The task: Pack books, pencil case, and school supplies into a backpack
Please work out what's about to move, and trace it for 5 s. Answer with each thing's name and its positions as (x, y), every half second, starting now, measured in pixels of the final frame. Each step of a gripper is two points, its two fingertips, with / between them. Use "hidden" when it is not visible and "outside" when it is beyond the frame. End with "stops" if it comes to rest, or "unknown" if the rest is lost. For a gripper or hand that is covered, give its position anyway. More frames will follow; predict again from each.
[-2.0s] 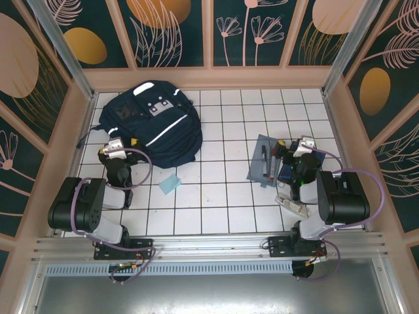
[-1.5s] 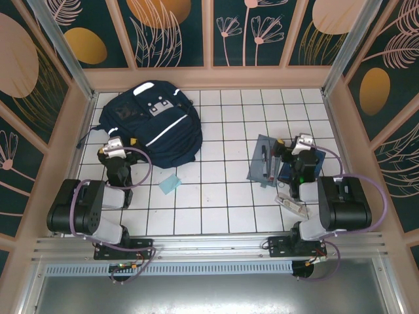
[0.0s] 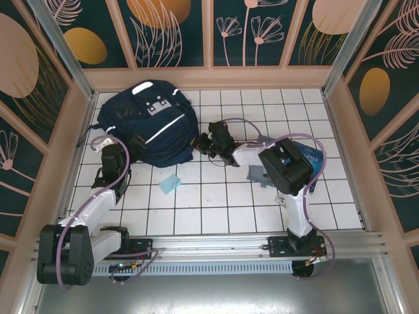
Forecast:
navy blue backpack: (150, 122) (174, 123) (181, 122) (182, 121) (182, 120) (185, 120) (190, 120) (192, 120) (191, 119) (189, 117) (190, 116)
left gripper: (133, 137)/(139, 137) (139, 137)/(145, 141) (148, 144)/(151, 146) (153, 141)/(156, 143) (158, 138)/(161, 140) (163, 135)/(166, 137) (167, 132)/(170, 134) (169, 132)/(172, 133) (168, 132)/(170, 134) (164, 134)/(167, 136) (168, 132)/(171, 134)
right gripper: (194, 139)/(192, 143) (229, 125)/(227, 130) (240, 103)/(237, 110) (223, 120)/(221, 129) (206, 138)/(206, 148) (191, 146)/(191, 156) (177, 148)/(177, 157) (180, 145)/(179, 155) (185, 146)/(186, 157) (192, 151)/(194, 162) (188, 146)/(190, 156)

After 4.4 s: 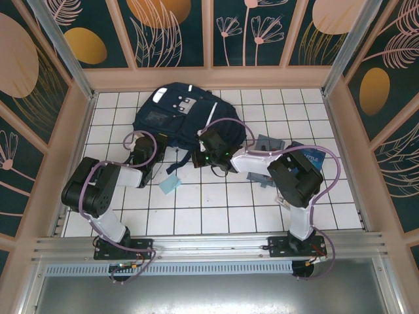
navy blue backpack: (189, 118) (190, 116) (191, 114) (190, 114) (191, 114) (193, 113) (194, 113) (200, 115) (200, 119) (200, 121) (199, 123)
left gripper: (164, 134)/(166, 136) (167, 133)/(170, 135) (171, 131)/(173, 133) (173, 130)/(175, 132) (175, 129)/(177, 131) (173, 127)/(176, 129) (169, 118)/(172, 121) (169, 112)/(172, 115) (172, 125)/(174, 132) (182, 140)/(183, 149) (181, 144)/(184, 146)
right gripper: (193, 152)/(194, 164) (189, 147)/(191, 157) (185, 142)/(187, 151) (185, 139)/(187, 146) (194, 138)/(196, 143) (208, 138)/(209, 142) (210, 141)/(211, 146) (194, 146)/(195, 151) (186, 149)/(186, 153) (191, 153)/(191, 158) (214, 152)/(214, 157)

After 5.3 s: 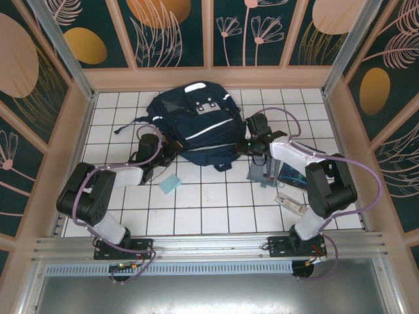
navy blue backpack: (198, 123) (209, 122) (214, 120) (213, 116) (216, 117) (208, 119) (200, 120) (204, 123) (212, 126) (209, 122) (207, 122)
left gripper: (179, 143)/(182, 146) (175, 122)/(179, 126) (167, 113)/(171, 119) (170, 129)/(173, 134) (184, 133)/(187, 136) (179, 136)/(182, 138) (173, 138)/(176, 140) (187, 144)/(190, 148) (206, 151)/(208, 158) (187, 132)/(189, 137) (191, 137)/(193, 142)
right gripper: (236, 144)/(236, 148) (218, 150)/(218, 155) (191, 147)/(191, 151) (186, 141)/(185, 146) (191, 147)/(191, 152) (210, 141)/(209, 146) (229, 135)/(228, 140) (234, 133)/(233, 138) (235, 132)/(234, 137) (238, 110)/(236, 115) (236, 117)/(234, 122)

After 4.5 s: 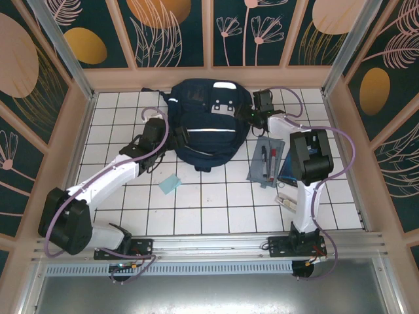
navy blue backpack: (209, 122) (207, 122) (206, 123) (203, 122) (200, 120) (201, 120) (203, 120) (205, 120) stops
left gripper: (187, 132)/(189, 137) (191, 137)/(193, 142) (195, 143)/(197, 147) (198, 144)/(200, 148) (199, 130)/(202, 135) (195, 129)/(198, 132) (196, 125)/(199, 128) (196, 120)/(199, 123) (197, 117)/(200, 119) stops
right gripper: (238, 110)/(236, 115) (236, 117)/(234, 122) (234, 124)/(232, 129) (231, 125)/(230, 130) (227, 106)/(226, 110) (232, 103)/(230, 108) (251, 110)/(248, 116) (270, 117)/(266, 124) (290, 134)/(289, 143) (299, 152)/(305, 163) (294, 149)/(302, 160)

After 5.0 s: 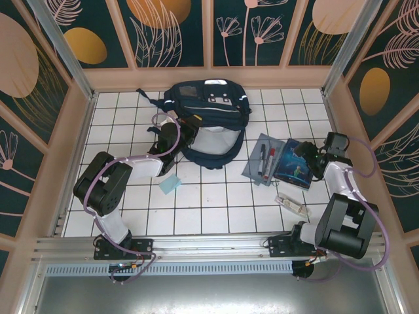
blue Little Prince book: (297, 164) (293, 161) (289, 158) (286, 156) (293, 151) (289, 137) (256, 124) (240, 134) (243, 141) (238, 136) (237, 138)
translucent gray pencil case: (264, 160) (260, 156) (256, 153) (253, 152) (254, 152) (255, 152) (256, 154) (257, 156) (261, 158) stops
left gripper: (198, 117)/(201, 119) (198, 117)/(201, 119) (198, 118)/(201, 120) (198, 118)/(201, 120) (199, 127)/(202, 131) (202, 129)/(206, 135) (209, 113)/(211, 122) (220, 121)/(217, 135) (231, 126)/(225, 139) (230, 127)/(227, 140) (228, 131)/(222, 145)
right gripper: (295, 149)/(302, 160) (293, 151)/(299, 160) (291, 151)/(296, 160) (289, 154)/(292, 161) (292, 148)/(294, 152) (287, 126)/(288, 130) (257, 113)/(256, 118) (239, 124)/(238, 129) (243, 137)/(242, 141) (238, 120)/(237, 124) (234, 132)/(234, 136)

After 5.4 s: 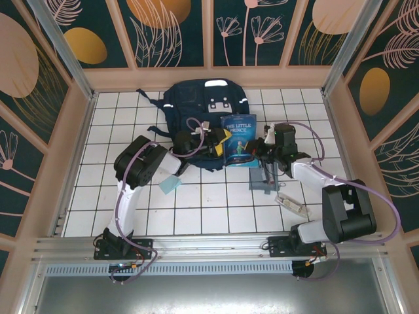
blue Little Prince book: (240, 140) (242, 144) (244, 137) (238, 123) (229, 107) (227, 108) (239, 105) (270, 112) (277, 122) (276, 125) (274, 128)
left gripper: (230, 133)/(223, 147) (232, 135)/(226, 145) (231, 133)/(230, 137) (225, 122)/(226, 126) (217, 110)/(219, 114) (214, 113)/(216, 116) (219, 122)/(217, 132) (222, 127)/(222, 134) (223, 132)/(220, 139) (221, 136)/(216, 142) (218, 139)/(212, 145)
right gripper: (246, 145)/(245, 149) (249, 146)/(247, 150) (248, 135)/(247, 142) (241, 124)/(244, 137) (230, 118)/(239, 138) (229, 116)/(232, 122) (242, 116)/(244, 121) (271, 124)/(273, 128) (278, 131)/(280, 135) (277, 134)/(279, 137) (276, 136)/(278, 140)

